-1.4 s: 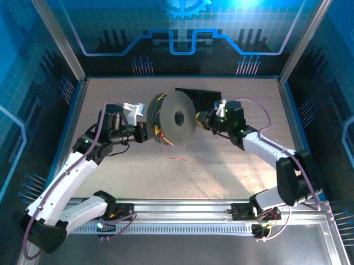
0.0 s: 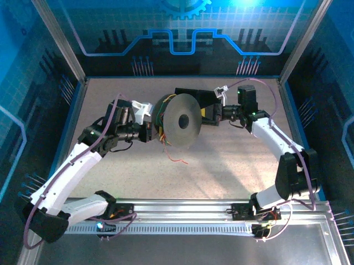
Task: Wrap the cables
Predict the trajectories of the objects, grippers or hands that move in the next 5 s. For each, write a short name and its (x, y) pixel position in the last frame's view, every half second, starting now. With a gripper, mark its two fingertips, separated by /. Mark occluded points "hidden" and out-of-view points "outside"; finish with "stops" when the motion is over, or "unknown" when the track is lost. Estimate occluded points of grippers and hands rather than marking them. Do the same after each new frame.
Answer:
gray spool with colored cables: (176, 121) (162, 119) (146, 117) (144, 116) (161, 126) (168, 135) stops
robot's left gripper: (161, 131)/(161, 131) (156, 132)/(156, 132) (133, 134)/(134, 134) (135, 126)/(135, 126) (154, 133)/(155, 134) (156, 138)/(173, 152) (119, 134)/(141, 134) (105, 137)/(124, 132) (107, 128)/(126, 124) (110, 125)/(129, 123) (110, 123)/(129, 121)
robot's right gripper: (199, 112)/(200, 112) (207, 114)/(212, 115) (194, 153)/(201, 140) (203, 147)/(219, 138) (213, 146)/(230, 140) (212, 148)/(229, 142) (224, 140)/(243, 136) (236, 136)/(255, 137) (235, 126)/(253, 126) (232, 128)/(250, 127) (227, 123)/(246, 120)

